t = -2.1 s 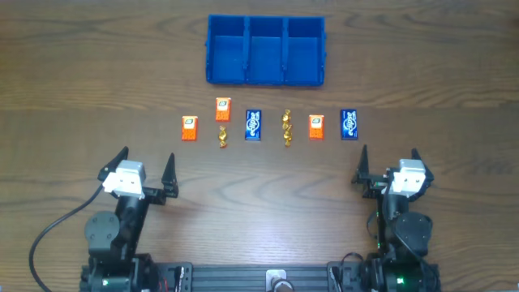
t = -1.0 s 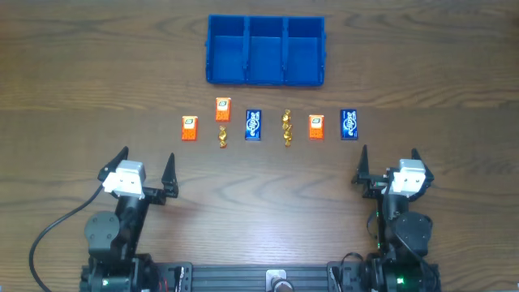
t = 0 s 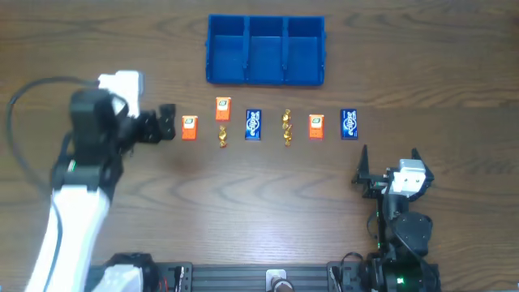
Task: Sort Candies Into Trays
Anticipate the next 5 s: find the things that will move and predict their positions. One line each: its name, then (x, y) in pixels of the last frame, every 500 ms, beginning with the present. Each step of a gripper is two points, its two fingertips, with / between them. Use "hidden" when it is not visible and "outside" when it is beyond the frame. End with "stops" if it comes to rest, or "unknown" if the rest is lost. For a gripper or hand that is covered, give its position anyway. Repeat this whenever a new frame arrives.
orange Tic Tac box: (189, 128) (189, 128) hidden hidden hidden hidden hidden (224, 50) (230, 67) hidden (230, 67)
robot's left gripper: (139, 94)/(180, 100) (181, 118)/(214, 121) (177, 124)/(211, 127) (178, 120)/(211, 123) (183, 121)/(207, 122) (190, 117)/(202, 118) (210, 11)/(224, 12) (224, 35)/(236, 36) (214, 35)/(251, 37) (207, 63)/(245, 63) (212, 105)/(245, 104)

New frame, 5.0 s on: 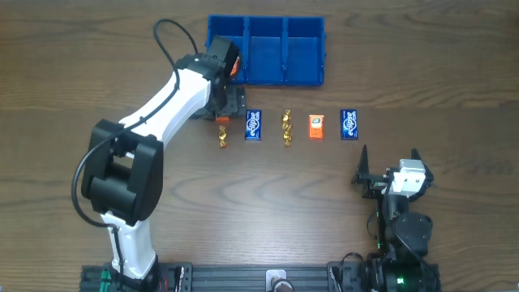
orange Tic Tac box: (223, 109) (223, 111) (224, 112) (227, 101) hidden hidden (226, 65) stops
robot's left gripper: (212, 105)/(245, 104) (215, 107)/(246, 105) (221, 108)/(238, 108) (227, 95)/(239, 94) (224, 7)/(238, 6) (228, 33)/(241, 33) (217, 35)/(243, 35) (276, 44)/(305, 44) (318, 118)/(345, 119) (314, 125)/(339, 126) (315, 123)/(334, 125)

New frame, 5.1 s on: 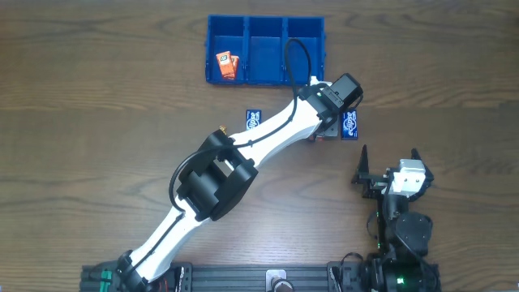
orange Tic Tac box: (316, 127) (316, 127) hidden hidden (227, 63) stops
robot's left gripper: (316, 122)/(332, 125) (319, 122)/(331, 124) (254, 22)/(268, 22) (222, 28)/(235, 28) (226, 38)/(239, 38) (211, 31)/(247, 32) outside (97, 107)/(150, 110) (111, 135)/(158, 138) (127, 144)/(170, 149) (127, 144)/(170, 149)

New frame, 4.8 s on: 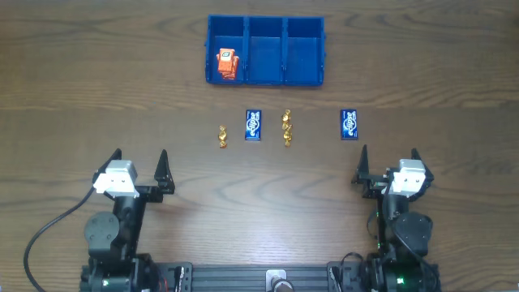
robot's right gripper: (367, 146)/(412, 148) (367, 146)/(412, 148) (367, 140)/(414, 142) (355, 99)/(399, 99) (333, 119)/(369, 119) (332, 123)/(366, 123) (346, 124)/(356, 124) (330, 84)/(342, 83) (262, 14)/(276, 13) (259, 40)/(271, 39) (260, 49)/(272, 48)

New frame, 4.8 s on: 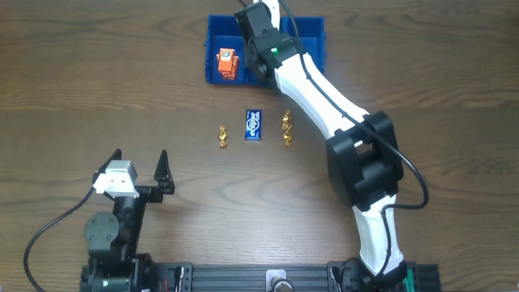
blue Eclipse pack: (253, 125) (253, 125) (253, 125) (253, 125) (253, 125) (253, 125) hidden hidden hidden hidden (274, 62)
robot's right gripper: (260, 44)/(272, 44) (247, 48)/(284, 46) (249, 74)/(287, 72) (234, 119)/(271, 115) (237, 127)/(272, 126) (247, 125)/(264, 125) (250, 125)/(260, 125) (255, 14)/(269, 14) (261, 41)/(273, 40) (264, 45)/(275, 45) (250, 45)/(286, 44)

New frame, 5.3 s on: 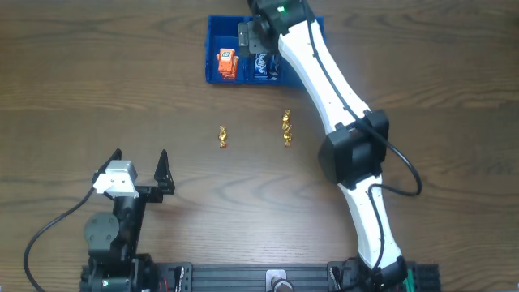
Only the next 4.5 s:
gold-wrapped candy: (222, 136) (222, 136) (222, 136) (222, 136) (222, 136) (223, 136) hidden hidden hidden (310, 37)
robot's right gripper: (250, 45)/(289, 43) (212, 114)/(249, 104) (210, 138)/(246, 132) (212, 138)/(241, 135) (218, 137)/(234, 136) (222, 136)/(227, 136) (227, 128)/(233, 127) (300, 15)/(307, 16) (315, 15)/(322, 16) (307, 27)/(313, 27)

